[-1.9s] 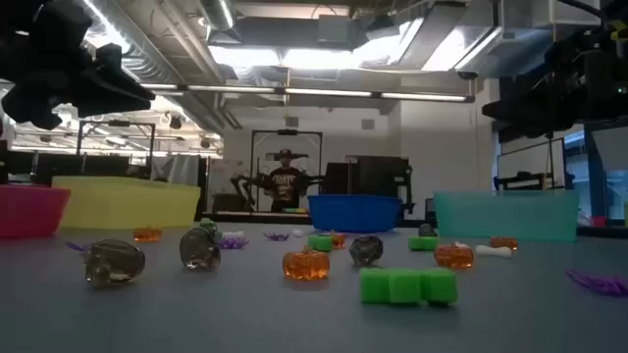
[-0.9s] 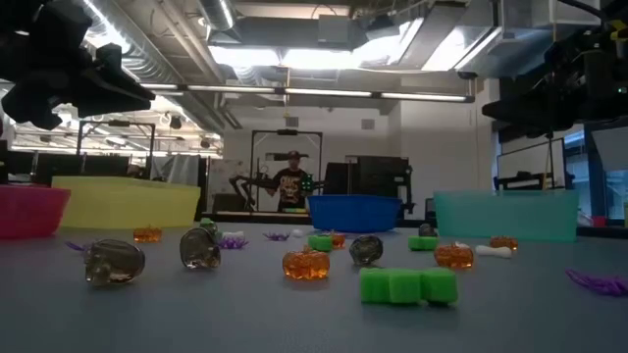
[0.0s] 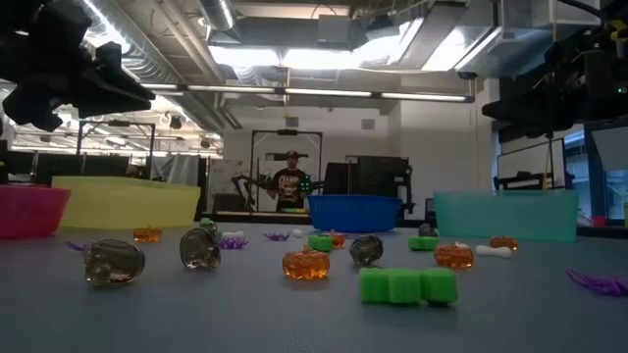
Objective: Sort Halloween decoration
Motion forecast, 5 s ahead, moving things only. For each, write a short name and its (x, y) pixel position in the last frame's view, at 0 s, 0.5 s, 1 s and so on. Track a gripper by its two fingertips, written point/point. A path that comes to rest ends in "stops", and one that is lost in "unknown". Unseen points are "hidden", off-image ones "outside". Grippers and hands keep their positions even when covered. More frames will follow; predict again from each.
orange translucent pumpkin: (503, 243) (503, 243) (503, 243) (503, 243) (503, 243) (503, 243) (503, 243) (504, 243) (505, 242) (490, 194) (490, 184)
robot's left gripper: (157, 97)/(150, 103) (140, 88)/(127, 82) (144, 78)/(133, 67) (148, 77)/(139, 67) stops
robot's right gripper: (482, 114)/(482, 114) (483, 109)/(483, 109) (492, 40)/(486, 51) outside/(460, 25) (472, 105)/(457, 125) (507, 205)/(485, 206) (518, 251)/(495, 244) (518, 254)/(498, 249) (513, 253)/(502, 250) (498, 200)/(486, 198) (503, 174)/(494, 170)

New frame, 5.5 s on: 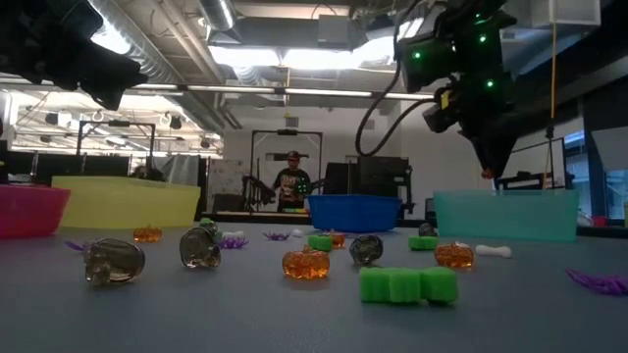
orange translucent pumpkin: (490, 174) (490, 176) (494, 222) (485, 230) stops
green foam piece: (207, 224) (207, 224) (207, 224) (207, 224) (207, 224) (207, 224) (207, 224) (207, 224) (207, 224) (205, 225) (219, 211)
robot's left gripper: (148, 77)/(139, 67) (148, 77)/(139, 67) (160, 56)/(152, 45) (203, 57)/(198, 46) (252, 84)/(250, 76) (247, 146)/(241, 145) (218, 202)/(204, 205) (213, 227)/(197, 230) (209, 230)/(198, 232) (205, 230)/(202, 231) (218, 212)/(216, 212)
robot's right gripper: (496, 177)/(491, 173) (497, 178)/(492, 175) (497, 181)/(489, 175) (486, 183)/(478, 176) (482, 184)/(474, 176) (482, 184)/(474, 176) (476, 184)/(469, 177) stops

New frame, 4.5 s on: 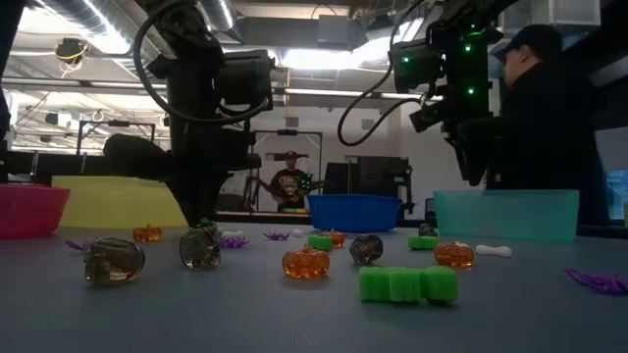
green foam piece: (205, 225) (219, 211) (244, 168) (191, 162) hidden hidden hidden hidden hidden hidden hidden
robot's left gripper: (205, 230)/(202, 231) (218, 212)/(216, 212) (239, 173)/(237, 173) (183, 164)/(182, 165) (144, 152)/(144, 153) (145, 152)/(141, 157) (151, 133)/(151, 138) (168, 129)/(172, 126) (176, 150)/(179, 146) (180, 147)/(184, 143) (181, 147)/(184, 143)
robot's right gripper: (474, 186)/(468, 180) (476, 186)/(469, 180) (476, 186)/(469, 180) (475, 186)/(468, 180) (475, 186)/(469, 181) (476, 186)/(469, 182) (477, 176)/(470, 173) (448, 129)/(435, 134) (438, 143)/(417, 147) (435, 205)/(414, 200) (435, 242)/(415, 233)

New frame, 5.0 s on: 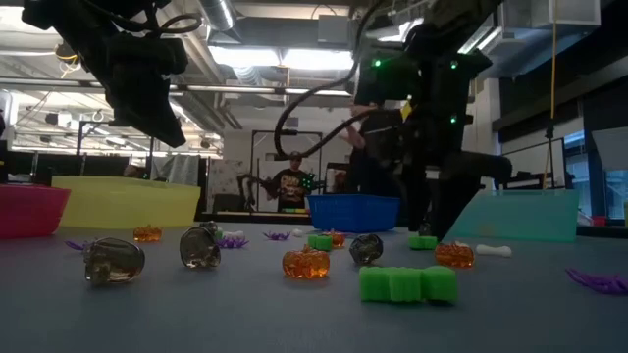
smoky gray translucent skull: (428, 232) (427, 232) (425, 231) (424, 231) (424, 231) (424, 231) (424, 231) (424, 231) (424, 231) (423, 229) (397, 214)
robot's right gripper: (435, 242)/(415, 233) (432, 243)/(418, 238) (426, 242)/(417, 239) (430, 240)/(421, 237) (406, 204)/(398, 203) (420, 212)/(411, 211) (424, 225)/(415, 223) (430, 240)/(420, 238) (437, 249)/(427, 246) (433, 244)/(425, 242) (387, 188)/(381, 186)

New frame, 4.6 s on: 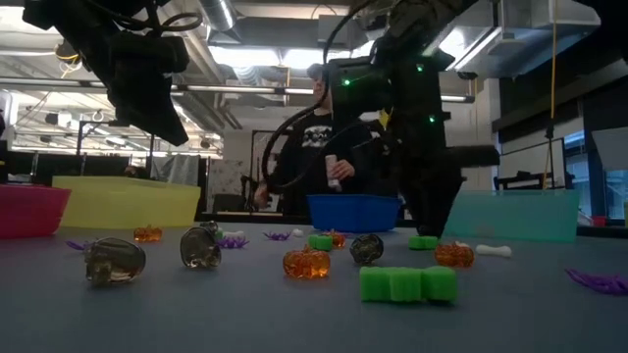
smoky gray translucent skull: (423, 228) (390, 210) (358, 192) hidden hidden hidden hidden hidden hidden hidden hidden
robot's left gripper: (183, 145)/(187, 141) (187, 142)/(191, 137) (194, 137)/(198, 132) (195, 136)/(198, 129) (256, 113)/(253, 98) (243, 184)/(229, 182) (221, 210)/(203, 209) (211, 239)/(192, 242) (210, 246)/(196, 248) (206, 247)/(199, 249) (209, 237)/(206, 237)
robot's right gripper: (433, 235)/(425, 234) (377, 183)/(372, 180) (354, 182)/(351, 179) (353, 184)/(347, 180) (366, 180)/(360, 174) (389, 150)/(381, 151) (432, 163)/(420, 164) (449, 163)/(438, 165) (437, 156)/(423, 158) (429, 146)/(413, 149) (427, 145)/(411, 148)

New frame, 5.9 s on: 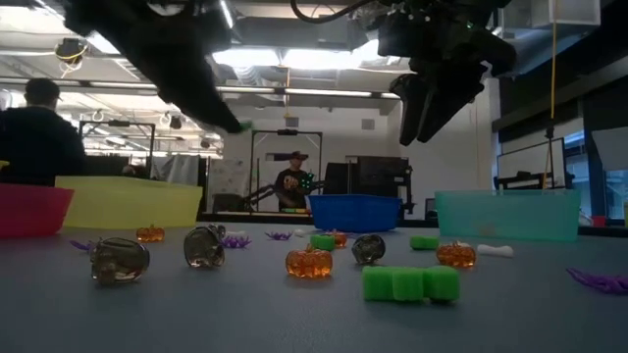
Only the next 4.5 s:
robot's left gripper: (238, 130)/(238, 129) (164, 132)/(165, 132) (130, 146)/(131, 147) (130, 145)/(135, 146) (138, 142)/(144, 143) (150, 138)/(157, 137) (153, 137)/(160, 135) (153, 137)/(161, 135) (157, 135)/(165, 133) (219, 90)/(225, 79)
robot's right gripper: (420, 143)/(404, 146) (414, 141)/(398, 143) (414, 140)/(398, 143) (413, 140)/(397, 143) (411, 139)/(395, 142) (376, 124)/(364, 127) (368, 140)/(359, 137) (370, 153)/(365, 144) (377, 160)/(381, 156) (366, 154)/(368, 152)

